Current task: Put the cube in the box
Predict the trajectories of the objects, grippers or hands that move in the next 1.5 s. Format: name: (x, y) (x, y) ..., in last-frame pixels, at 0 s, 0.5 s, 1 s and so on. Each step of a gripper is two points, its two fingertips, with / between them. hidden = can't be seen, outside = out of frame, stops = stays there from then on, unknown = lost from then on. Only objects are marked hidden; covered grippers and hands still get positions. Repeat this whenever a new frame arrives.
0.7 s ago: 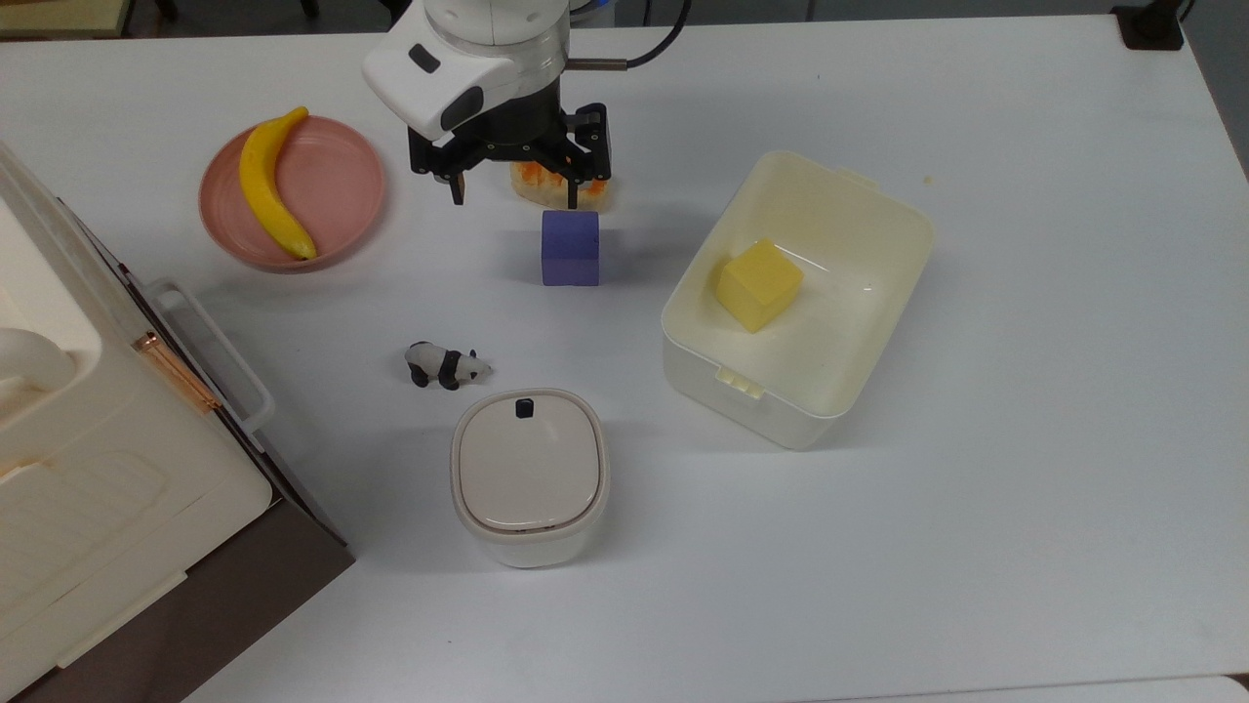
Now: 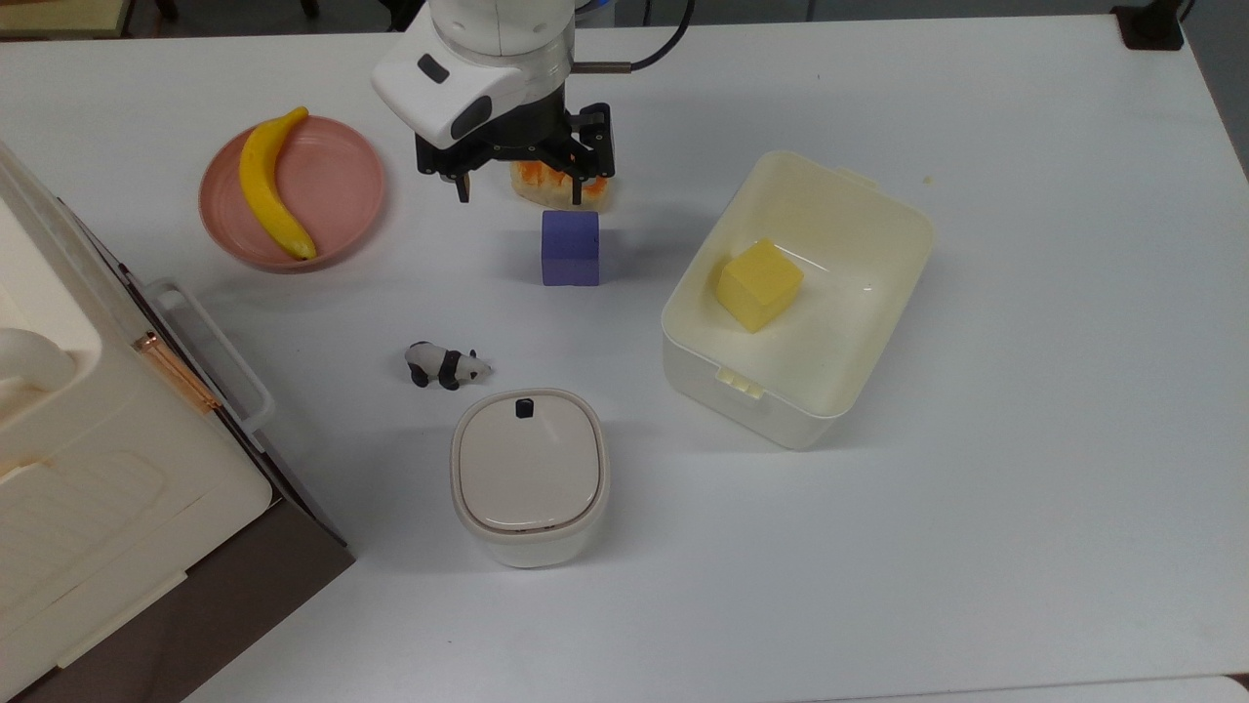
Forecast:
gripper: (470, 193)/(572, 194) (501, 201)/(596, 192) (519, 207)/(608, 189) (503, 203)/(597, 186)

